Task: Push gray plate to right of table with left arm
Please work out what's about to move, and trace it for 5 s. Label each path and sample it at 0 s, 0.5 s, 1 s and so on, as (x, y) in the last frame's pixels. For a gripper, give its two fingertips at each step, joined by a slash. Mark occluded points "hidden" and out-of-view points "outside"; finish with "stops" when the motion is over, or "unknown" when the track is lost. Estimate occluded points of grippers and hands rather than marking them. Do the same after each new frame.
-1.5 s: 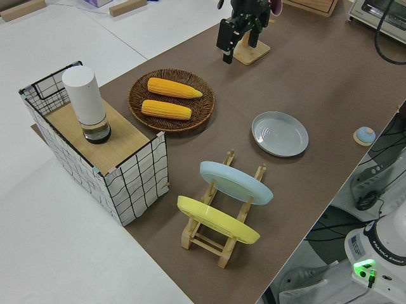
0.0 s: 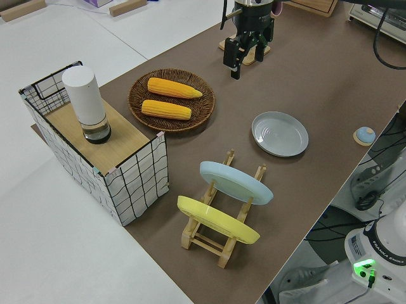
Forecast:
gray plate: (280, 134) (280, 134) (280, 134) (280, 134) (280, 134) (280, 134) (280, 134) (280, 134) (280, 132) (280, 129) (280, 126)
black robot gripper: (235, 77)/(259, 61) (243, 98)/(264, 81) (250, 118)/(270, 101) (256, 136)/(275, 118) (257, 141)/(276, 123) (259, 146)/(277, 129) (257, 149)/(274, 133) (252, 152)/(268, 138) (256, 149)/(267, 138) (261, 145)/(267, 138) (265, 141)/(268, 138)

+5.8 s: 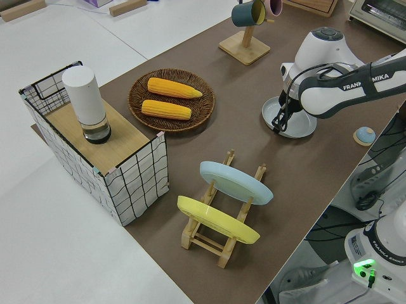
gray plate: (289, 117) (296, 112) (307, 103) (314, 98) (323, 90) (333, 81) (341, 75) (347, 71) (355, 67) stops
black robot gripper: (276, 132)/(278, 129) (284, 126)/(287, 124) (298, 118)/(300, 116) (306, 113)/(308, 111) (316, 105)/(319, 102) (328, 95)/(330, 93) (337, 88)/(339, 86) (344, 84)/(346, 82) (353, 80)/(355, 78) (348, 78)/(353, 73) (344, 75)/(351, 69)

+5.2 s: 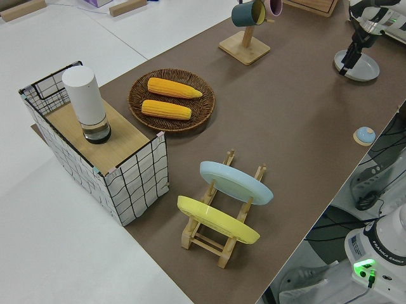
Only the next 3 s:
black robot gripper: (342, 74)/(351, 67) (318, 57)/(327, 49) (294, 39)/(303, 31) (271, 36)/(282, 26) (248, 42)/(264, 29) (246, 44)/(265, 30) (252, 45)/(274, 30)

